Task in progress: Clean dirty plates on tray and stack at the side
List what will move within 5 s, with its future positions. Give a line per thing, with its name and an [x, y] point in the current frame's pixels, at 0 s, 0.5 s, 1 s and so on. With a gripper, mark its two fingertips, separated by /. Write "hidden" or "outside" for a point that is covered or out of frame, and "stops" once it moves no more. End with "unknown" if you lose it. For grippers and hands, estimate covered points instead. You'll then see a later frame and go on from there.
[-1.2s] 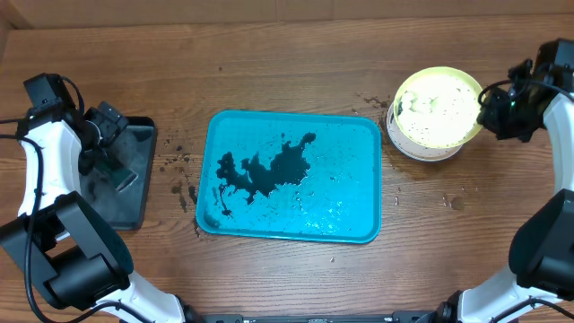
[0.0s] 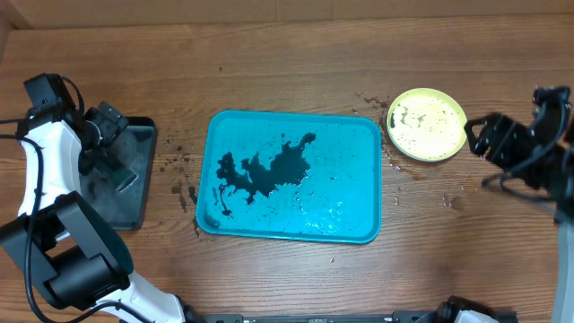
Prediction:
robot's left gripper: [95, 158]/[122, 125] [95, 158]/[122, 125] [95, 158]/[122, 125] [95, 158]/[121, 125] [95, 158]/[122, 125] [95, 158]/[122, 125] [95, 158]/[122, 125] [95, 158]/[122, 125] [103, 173]/[131, 140] [117, 148]/[155, 126] [144, 154]/[190, 151]
robot's right gripper: [465, 130]/[497, 145] [449, 162]/[487, 184] [420, 153]/[461, 161] [400, 183]/[442, 172] [404, 187]/[448, 172] [415, 182]/[460, 177] [422, 180]/[468, 179] stops

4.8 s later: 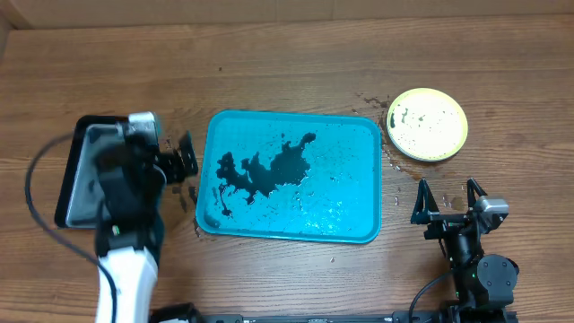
robot's left gripper: [140, 142]/[186, 138] [146, 173]/[194, 171] [162, 189]/[209, 189] [159, 189]/[208, 189] [159, 189]/[207, 189] [158, 190]/[206, 189] [158, 191]/[206, 189] [163, 190]/[210, 189] stops

